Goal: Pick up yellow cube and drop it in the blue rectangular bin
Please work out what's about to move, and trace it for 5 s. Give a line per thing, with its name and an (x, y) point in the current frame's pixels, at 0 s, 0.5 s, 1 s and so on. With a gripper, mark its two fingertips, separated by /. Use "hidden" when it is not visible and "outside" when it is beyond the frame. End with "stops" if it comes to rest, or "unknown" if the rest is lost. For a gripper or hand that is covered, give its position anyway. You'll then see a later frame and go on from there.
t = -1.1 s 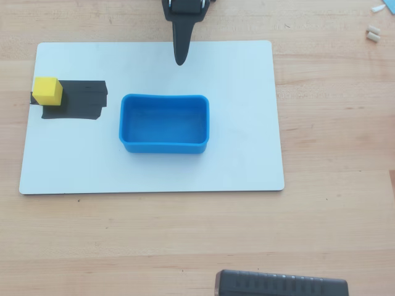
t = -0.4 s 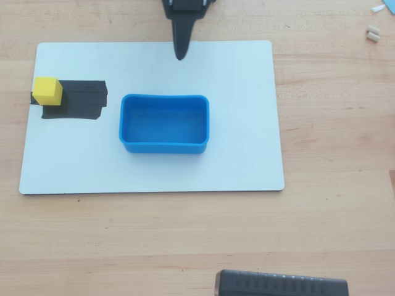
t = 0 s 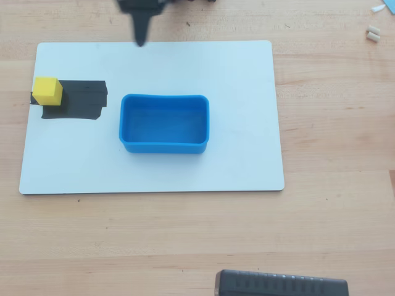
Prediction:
yellow cube: (48, 91) (48, 91) (48, 91) (49, 87) (50, 82) (82, 75) (154, 68) (162, 94) (157, 126) (158, 130) (159, 131)
gripper: (140, 43)/(140, 43) (73, 49)/(73, 49) (42, 76)/(42, 76) (48, 73)/(38, 103) (59, 76)/(51, 102) (74, 71)/(67, 88) (161, 66)/(159, 83) (168, 92)/(167, 107) (161, 98)/(158, 115) (171, 64)/(171, 71) (180, 63)/(180, 63)

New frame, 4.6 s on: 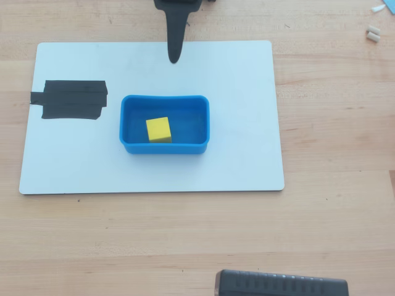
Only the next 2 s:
gripper: (174, 61)/(174, 62) (182, 64)/(182, 64) stops

